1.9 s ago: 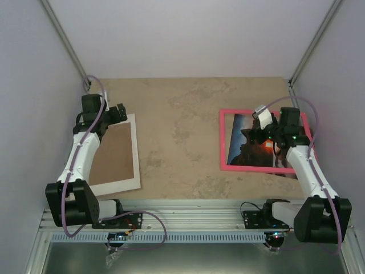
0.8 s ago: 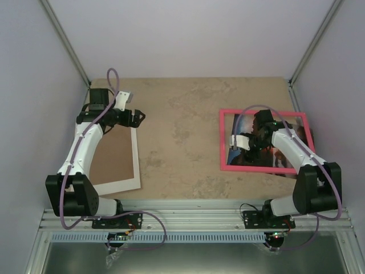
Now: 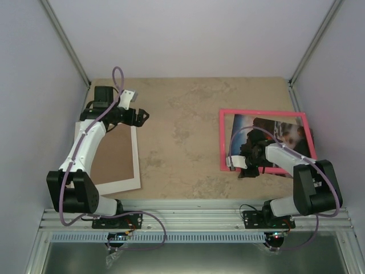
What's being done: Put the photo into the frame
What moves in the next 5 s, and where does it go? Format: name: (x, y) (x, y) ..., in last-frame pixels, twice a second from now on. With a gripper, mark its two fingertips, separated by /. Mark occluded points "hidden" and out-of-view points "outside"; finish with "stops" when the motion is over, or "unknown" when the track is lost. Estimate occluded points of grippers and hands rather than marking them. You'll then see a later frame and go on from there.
pink picture frame: (267, 141) (260, 125) (250, 106) (229, 89) (203, 103) (190, 104) (184, 108) (182, 108) (185, 104) (187, 112) (185, 125)
robot's left gripper: (131, 111)/(149, 116) (132, 109)/(149, 114) (133, 100)/(150, 106) (136, 85)/(151, 93) (138, 78)/(152, 86) (148, 74)/(160, 81) (156, 70)/(164, 76) (158, 78)/(160, 80) (152, 87)/(155, 88) (150, 99)/(153, 99) (147, 110)/(151, 110)
robot's right gripper: (240, 177)/(238, 166) (238, 168)/(238, 163) (231, 134)/(231, 128) (221, 115)/(221, 109) (217, 123)/(214, 116) (212, 127)/(208, 120) (204, 131)/(200, 124) (214, 128)/(203, 111) (246, 102)/(244, 87) (247, 111)/(255, 106) (248, 107)/(267, 100)

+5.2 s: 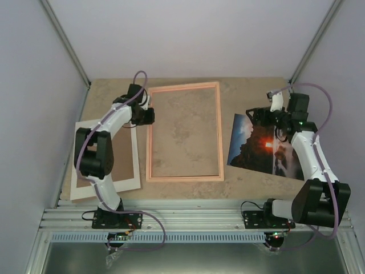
robot's left gripper: (149, 121)/(153, 121) (149, 127)/(153, 126) (154, 122)/(161, 121) (137, 112)/(153, 111) (90, 139)/(109, 135) (77, 157)/(97, 152) (83, 158)/(100, 154) (88, 154)/(105, 152) (68, 153)/(88, 147) (70, 156)/(89, 150) (65, 157)/(85, 151)
robot's right gripper: (247, 111)/(263, 109) (239, 122)/(255, 120) (239, 124)/(254, 122) (225, 117)/(239, 113) (172, 124)/(183, 117) (138, 145)/(151, 140) (134, 152)/(145, 151) (132, 151)/(141, 151) stops

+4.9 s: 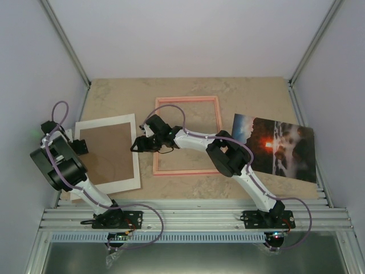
clear glazing sheet: (106, 155) (107, 155) (109, 155) (109, 155) (109, 155) (109, 153) (109, 153) (111, 151) (115, 148) (149, 136) (182, 134)
robot's left gripper: (65, 157)/(85, 151) (72, 157)/(90, 150) (79, 156)/(95, 151) (81, 155)/(95, 151) (81, 155)/(96, 150) (82, 154)/(97, 150) (82, 153)/(97, 148) (82, 152)/(97, 147) (80, 145)/(99, 139) (93, 127)/(112, 125) (108, 127)/(126, 125)
robot's right gripper: (131, 150)/(141, 150) (131, 150)/(139, 150) (132, 149)/(139, 150) (132, 147)/(144, 148) (136, 145)/(149, 144) (137, 143)/(145, 144) (139, 144)/(143, 145) (135, 149)/(137, 150) (140, 145)/(140, 145) (177, 122)/(177, 122) (205, 123)/(205, 123)

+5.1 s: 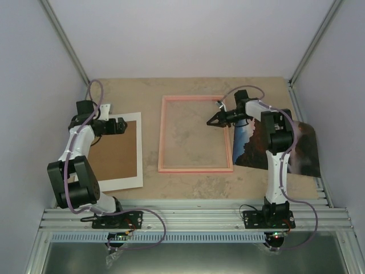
robot's right gripper: (207, 124)/(207, 124) (213, 125)/(213, 125) (216, 128)/(216, 128) (216, 128)/(216, 129) (216, 127)/(217, 128) (216, 127)/(216, 127) (215, 126)/(216, 126) (215, 125)/(215, 125) (216, 126)/(216, 126) (218, 127)/(218, 127) (220, 128)/(220, 128)

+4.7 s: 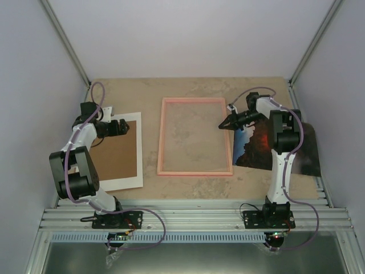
robot's left gripper: (112, 130)/(129, 127) (112, 130)/(129, 127) (112, 130)/(129, 128) (112, 131)/(129, 128) (111, 126)/(129, 124) (115, 123)/(133, 123) stops
robot's right gripper: (219, 127)/(220, 127) (218, 129)/(219, 129) (217, 128)/(219, 131) (218, 123)/(226, 128) (217, 106)/(226, 107) (196, 94)/(201, 94) (192, 104)/(196, 104) (192, 107)/(196, 106) (198, 105)/(203, 105) (205, 121)/(210, 120) (210, 123)/(214, 117)

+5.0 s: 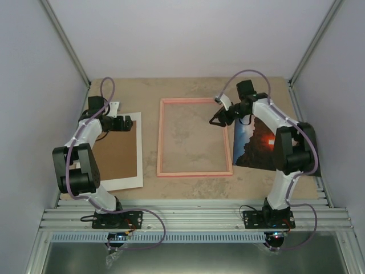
white mat border: (110, 152) (110, 152) (110, 152) (110, 152) (110, 152) (110, 152) (111, 151) (114, 150) (115, 150) (115, 144) (135, 137)
robot's left gripper: (115, 124)/(132, 124) (118, 123)/(135, 124) (115, 129)/(133, 134) (109, 134)/(129, 138) (115, 138)/(129, 136) (133, 138)/(134, 137) (135, 138)/(135, 138) (137, 136)/(137, 136) (139, 136)/(139, 136) (115, 124)/(127, 120) (100, 116)/(119, 113)
robot's right gripper: (210, 123)/(214, 117) (214, 159)/(216, 151) (214, 154)/(216, 145) (193, 124)/(200, 111) (150, 122)/(159, 121) (144, 133)/(152, 136) (142, 133)/(148, 137) (138, 132)/(145, 136) (140, 134)/(142, 135) (137, 125)/(137, 125) (155, 114)/(155, 114)

